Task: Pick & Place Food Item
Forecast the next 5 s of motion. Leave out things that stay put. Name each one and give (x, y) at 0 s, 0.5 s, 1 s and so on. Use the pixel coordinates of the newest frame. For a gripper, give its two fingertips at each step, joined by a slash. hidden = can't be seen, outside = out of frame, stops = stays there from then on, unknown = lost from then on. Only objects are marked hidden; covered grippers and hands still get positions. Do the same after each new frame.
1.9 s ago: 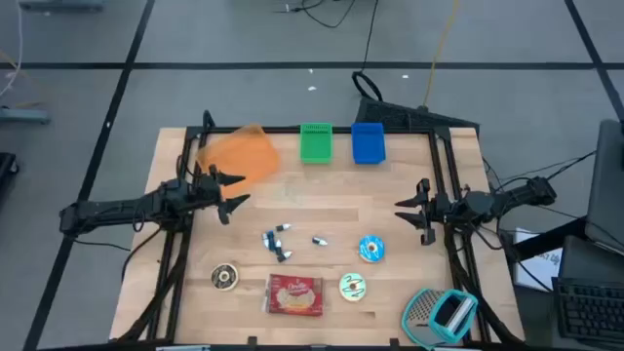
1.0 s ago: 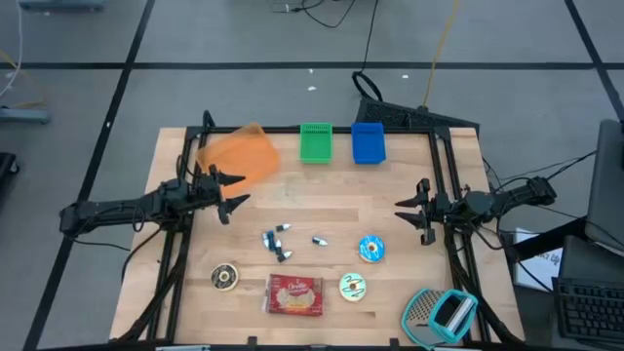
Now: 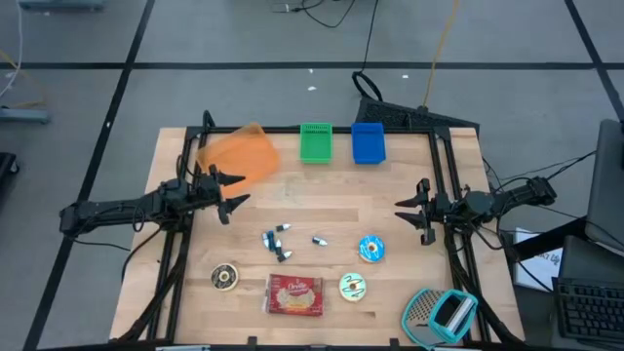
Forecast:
blue frosted donut: (371, 249) (371, 249) (371, 249) (371, 249) (371, 249) (371, 249) (371, 249) (371, 249) (371, 249) (371, 249) (359, 235)
robot's right gripper: (394, 215)/(393, 207) (394, 215)/(393, 207) (394, 215)/(394, 207) (397, 218)/(394, 213) (391, 217)/(389, 203) (367, 229)/(371, 211) (370, 242)/(374, 225) (375, 245)/(381, 229) (374, 246)/(379, 233) (377, 247)/(379, 240) (358, 235)/(358, 232)

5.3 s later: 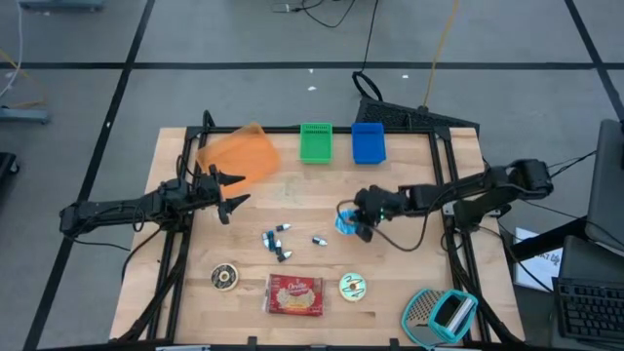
blue frosted donut: (347, 221) (354, 157) (366, 140) (366, 141) (368, 140) stops
pale green frosted donut: (352, 287) (352, 287) (352, 287) (352, 287) (352, 287) (352, 287) (352, 287) (352, 287) (353, 280) (354, 273) (356, 266)
robot's right gripper: (349, 217)/(350, 214) (360, 146)/(362, 144) (371, 139)/(373, 137) (370, 140)/(372, 139) (370, 140)/(376, 137) (367, 137)/(375, 131) (345, 175)/(348, 164) (350, 265)/(349, 247) (359, 284)/(357, 266) (357, 281)/(353, 265) (361, 248)/(361, 233)

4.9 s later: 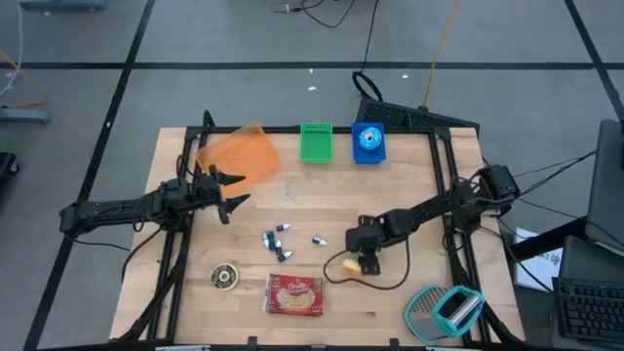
pale green frosted donut: (355, 268) (362, 255) (361, 254) (358, 241) (357, 235) (356, 230) (355, 225) (354, 222) (353, 218) (355, 182) (363, 145)
robot's right gripper: (362, 252)/(361, 237) (358, 228)/(361, 213) (362, 271)/(358, 254) (362, 254)/(359, 239) (360, 252)/(358, 239) (361, 248)/(359, 236) (360, 237)/(359, 225) (359, 233)/(359, 224) (357, 225)/(357, 224) (358, 191)/(359, 190) (362, 145)/(363, 145)

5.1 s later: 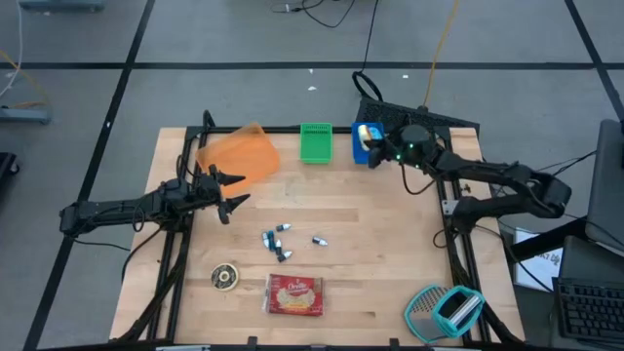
robot's right gripper: (366, 141)/(366, 141) (364, 137)/(364, 137) (362, 138)/(362, 138) (358, 140)/(359, 140) (358, 137)/(361, 136) (360, 135)/(366, 134) (361, 135)/(366, 133) (370, 133)/(376, 130) (371, 141)/(377, 137) (371, 138)/(374, 136) (372, 135)/(372, 135)

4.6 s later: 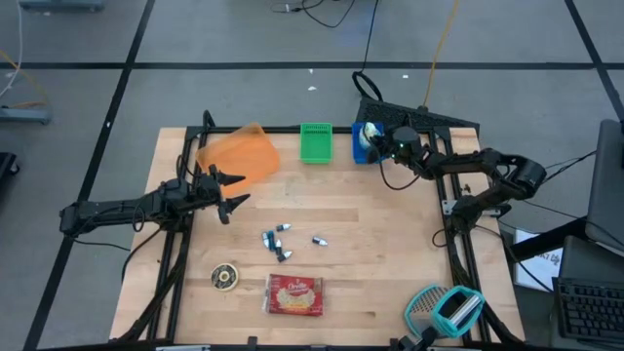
robot's right gripper: (371, 138)/(373, 137) (370, 134)/(370, 134) (368, 132)/(368, 132) (367, 137)/(367, 137) (367, 138)/(367, 138) (369, 134)/(375, 132) (368, 132)/(377, 129) (362, 128)/(370, 123) (347, 177)/(348, 166) (356, 243)/(349, 231) (378, 236)/(373, 223)

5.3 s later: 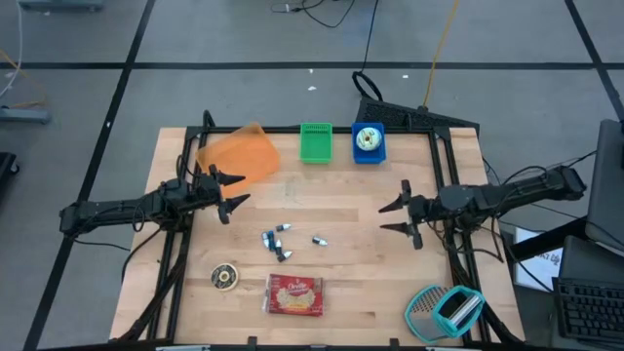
robot's left gripper: (246, 178)/(251, 195) (246, 177)/(248, 190) (244, 173)/(246, 185) (252, 193)/(253, 203) (264, 227)/(266, 244) (263, 229)/(268, 245) (247, 230)/(257, 243) (225, 213)/(236, 226) (217, 208)/(231, 218) (217, 214)/(231, 222) (222, 206)/(226, 209)
robot's right gripper: (381, 224)/(379, 211) (393, 213)/(393, 200) (394, 206)/(396, 194) stops

